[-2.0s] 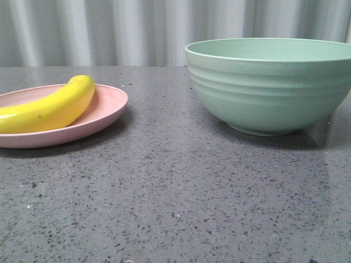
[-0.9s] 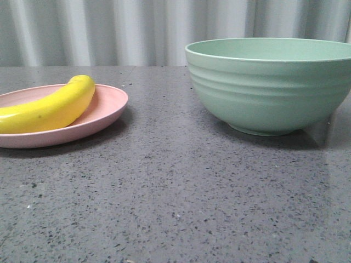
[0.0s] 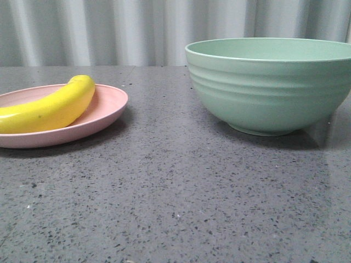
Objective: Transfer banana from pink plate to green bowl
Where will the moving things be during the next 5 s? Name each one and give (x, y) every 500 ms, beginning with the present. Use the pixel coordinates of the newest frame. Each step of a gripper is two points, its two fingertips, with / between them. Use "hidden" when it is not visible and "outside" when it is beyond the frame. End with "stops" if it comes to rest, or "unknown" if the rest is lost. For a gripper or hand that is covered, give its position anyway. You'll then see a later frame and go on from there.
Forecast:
yellow banana: (43, 110) (43, 110) (43, 110) (43, 110) (43, 110) (43, 110) (43, 110) (41, 109) (37, 108) (57, 78) (94, 28)
left gripper: outside outside outside outside outside outside outside (14, 116)/(33, 100) (35, 126)/(35, 108) (70, 101)/(64, 85) (114, 55)/(110, 42)

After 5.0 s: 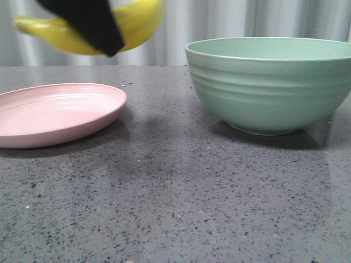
yellow banana: (94, 28) (129, 24) (150, 21) (153, 24) (189, 3) (268, 33) (263, 61) (268, 64) stops
left gripper: (114, 55)/(110, 42) (147, 52)/(141, 38) (167, 49)/(160, 36) (156, 48)/(146, 34) outside outside outside outside outside outside outside
right gripper: outside outside (229, 22)/(240, 0) (214, 16)/(222, 0) outside outside (256, 14)/(293, 20) outside outside outside outside

